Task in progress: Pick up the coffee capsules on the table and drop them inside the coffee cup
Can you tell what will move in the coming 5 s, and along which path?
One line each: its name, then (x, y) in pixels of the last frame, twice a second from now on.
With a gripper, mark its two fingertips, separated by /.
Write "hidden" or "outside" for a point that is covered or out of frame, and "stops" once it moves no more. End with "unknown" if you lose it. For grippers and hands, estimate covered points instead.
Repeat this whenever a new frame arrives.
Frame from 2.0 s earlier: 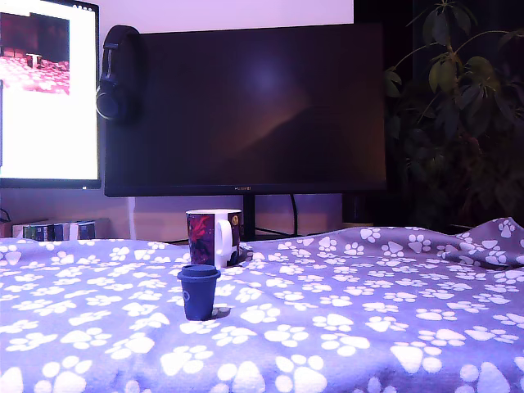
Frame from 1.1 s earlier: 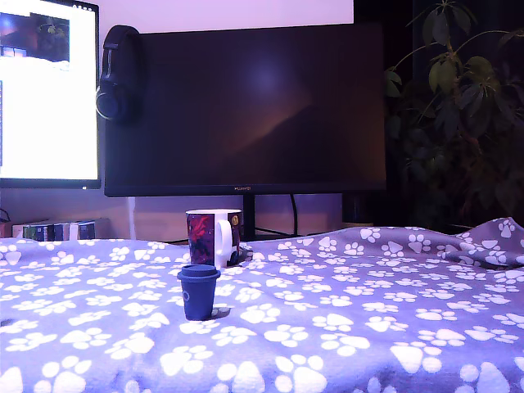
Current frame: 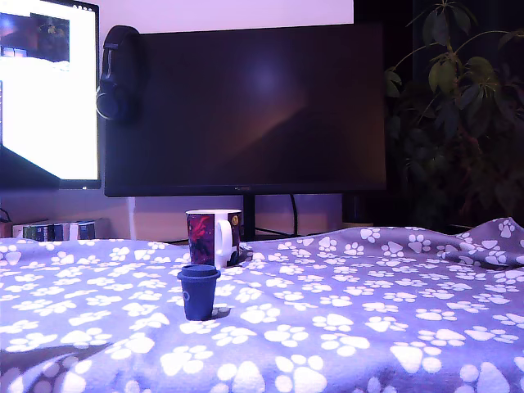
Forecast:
blue cup-shaped coffee capsule: (199, 292) (199, 292) (199, 292) (199, 292) (199, 292) (199, 292) (199, 292) (198, 289) (192, 274) (182, 254) (157, 216)
gripper: (45, 173)/(45, 173) (32, 182)/(53, 173) (35, 203)/(77, 189) (73, 211)/(115, 202) (104, 253)/(146, 251) (147, 289)/(188, 290) (189, 284)/(230, 287) (192, 307)/(229, 311) (202, 309)/(216, 311) (194, 266)/(207, 266) (131, 202)/(144, 201)

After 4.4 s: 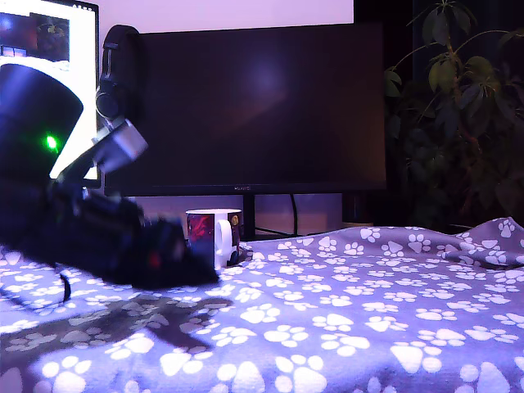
blue cup-shaped coffee capsule: (187, 262) (162, 224) (137, 186) (112, 147) (150, 120) (176, 142) (201, 166) (200, 182) hidden hidden hidden
gripper: (203, 285)/(216, 286) (144, 206)/(156, 205) (108, 197)/(121, 195) (128, 162)/(140, 159) (158, 132)/(169, 129) (188, 155)/(199, 152) (210, 182)/(220, 180) (210, 205)/(221, 202) (200, 210)/(219, 206) (209, 209)/(216, 207) (205, 160)/(205, 160)

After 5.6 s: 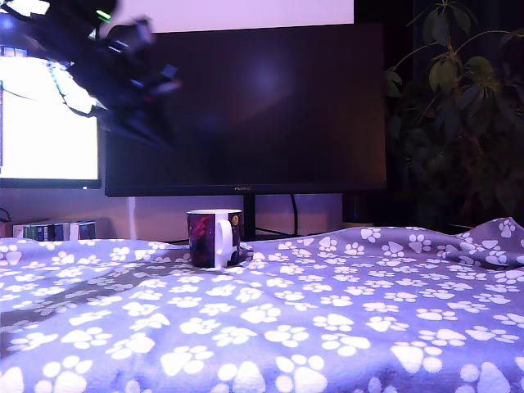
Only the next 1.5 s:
gripper: (172, 148)/(172, 148) (92, 137)/(92, 137) (20, 121)/(21, 121) outside

